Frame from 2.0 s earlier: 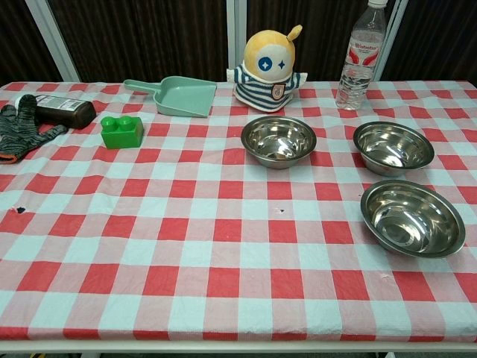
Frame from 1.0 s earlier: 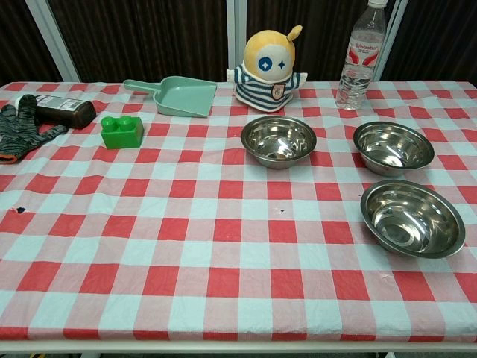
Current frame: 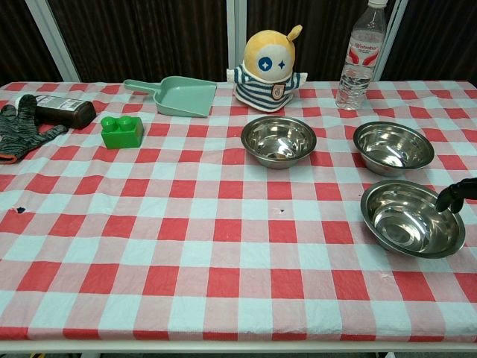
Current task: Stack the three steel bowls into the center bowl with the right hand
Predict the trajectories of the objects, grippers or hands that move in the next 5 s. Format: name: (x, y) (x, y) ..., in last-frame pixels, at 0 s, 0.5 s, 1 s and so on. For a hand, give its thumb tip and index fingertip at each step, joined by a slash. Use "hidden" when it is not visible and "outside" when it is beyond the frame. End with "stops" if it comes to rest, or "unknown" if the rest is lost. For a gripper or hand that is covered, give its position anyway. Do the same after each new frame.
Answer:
steel bowl: (412, 219) (412, 219) (412, 219) (404, 211) (403, 209) (407, 205) (399, 200) (385, 160) (331, 122) (294, 123) (274, 137)
right robot hand: (476, 261)/(439, 210) (466, 264)/(417, 213) (453, 266)/(402, 219) (431, 250)/(399, 228) (425, 246)/(412, 236) (421, 242)/(416, 236) (421, 220)/(414, 210) (408, 180)/(401, 169) (353, 138)/(345, 128) (314, 135)/(305, 125) (303, 148)/(285, 130)

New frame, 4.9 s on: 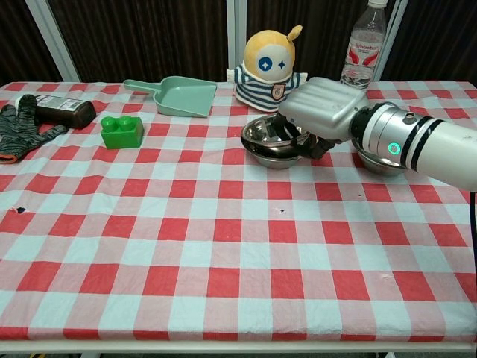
steel bowl: (391, 148) (391, 148) (391, 148) (391, 148) (391, 148) (389, 146) (388, 145) (387, 138) (372, 119) (320, 99) (281, 110)
right robot hand: (296, 149)/(285, 138) (333, 145)/(283, 97) (421, 173)/(373, 125) (430, 181)/(387, 135) (412, 182)/(376, 143) (400, 177)/(379, 154) (393, 173)/(384, 160) (392, 169)/(389, 155) (380, 153)/(380, 136) (331, 135)/(330, 119) (295, 142)/(290, 128)

